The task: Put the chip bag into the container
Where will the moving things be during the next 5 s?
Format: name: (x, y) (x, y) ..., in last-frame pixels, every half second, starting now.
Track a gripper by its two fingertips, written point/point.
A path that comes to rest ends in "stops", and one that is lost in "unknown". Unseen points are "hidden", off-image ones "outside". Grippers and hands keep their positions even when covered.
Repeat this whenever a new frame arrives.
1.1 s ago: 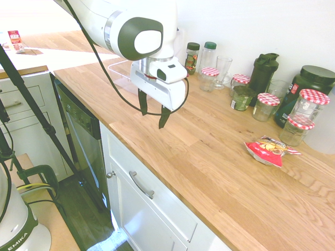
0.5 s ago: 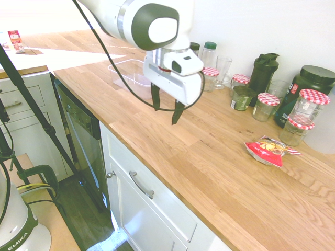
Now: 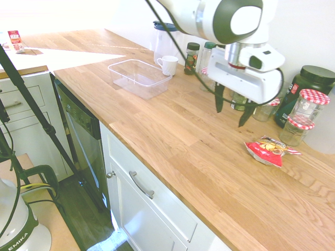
red chip bag: (269, 152) (269, 152) (269, 152) (269, 151) (269, 150) (269, 149) (247, 122) (215, 85) (175, 68) (153, 64) (150, 67)
gripper: (242, 124)/(221, 111) (292, 133)/(266, 119) (292, 148)/(269, 133) (289, 149)/(267, 136) (284, 148)/(271, 140) (277, 145)/(272, 142) (268, 116)/(268, 116) (220, 77)/(220, 77) (172, 59)/(172, 59) (154, 54)/(154, 54) (151, 58)/(151, 58)

